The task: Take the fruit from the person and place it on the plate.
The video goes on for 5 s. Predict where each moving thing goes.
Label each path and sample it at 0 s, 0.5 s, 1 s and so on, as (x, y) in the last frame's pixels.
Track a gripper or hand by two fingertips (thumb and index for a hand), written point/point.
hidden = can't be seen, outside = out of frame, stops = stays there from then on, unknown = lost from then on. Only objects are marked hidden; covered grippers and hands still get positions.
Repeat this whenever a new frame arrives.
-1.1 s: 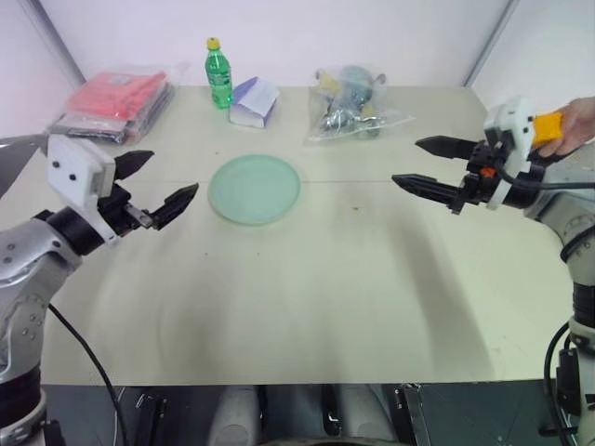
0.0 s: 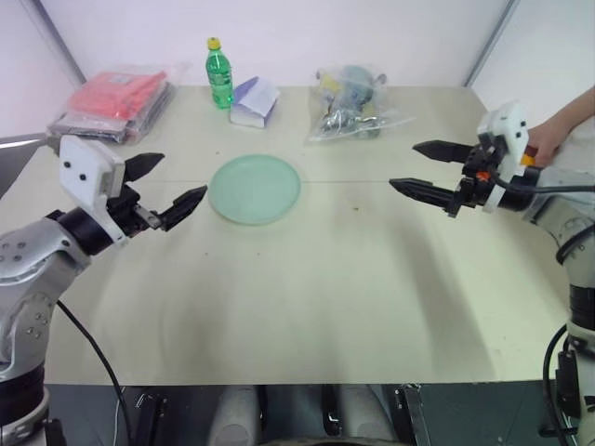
orange-yellow fruit: (522, 155) (444, 131) (304, 114) (310, 115) (314, 119) (314, 119) (314, 118) (309, 113) (302, 115) (276, 143) (246, 164)
left gripper: (165, 155)/(207, 186) (167, 150)/(210, 182) (168, 148)/(211, 181) (171, 143)/(214, 179) (174, 137)/(216, 175) (176, 138)/(218, 176) (179, 139)/(222, 177) (179, 140)/(224, 178) (177, 146)/(221, 182) (164, 172)/(208, 203) (152, 200)/(195, 225)
right gripper: (412, 147)/(389, 181) (411, 147)/(387, 181) (396, 143)/(376, 168) (353, 125)/(348, 112) (339, 146)/(326, 108) (320, 151)/(304, 113) (316, 142)/(300, 108) (310, 131)/(297, 105) (300, 131)/(292, 120) (276, 147)/(266, 153) (249, 156)/(237, 177)
human hand on the left: (533, 167)/(514, 151) (455, 135)/(434, 122) (321, 116)/(287, 100) (328, 116)/(290, 101) (334, 114)/(293, 107) (335, 114)/(294, 107) (334, 112)/(293, 105) (331, 109)/(289, 99) (367, 123)/(328, 112) (447, 162)/(416, 155) (482, 183)/(449, 174)

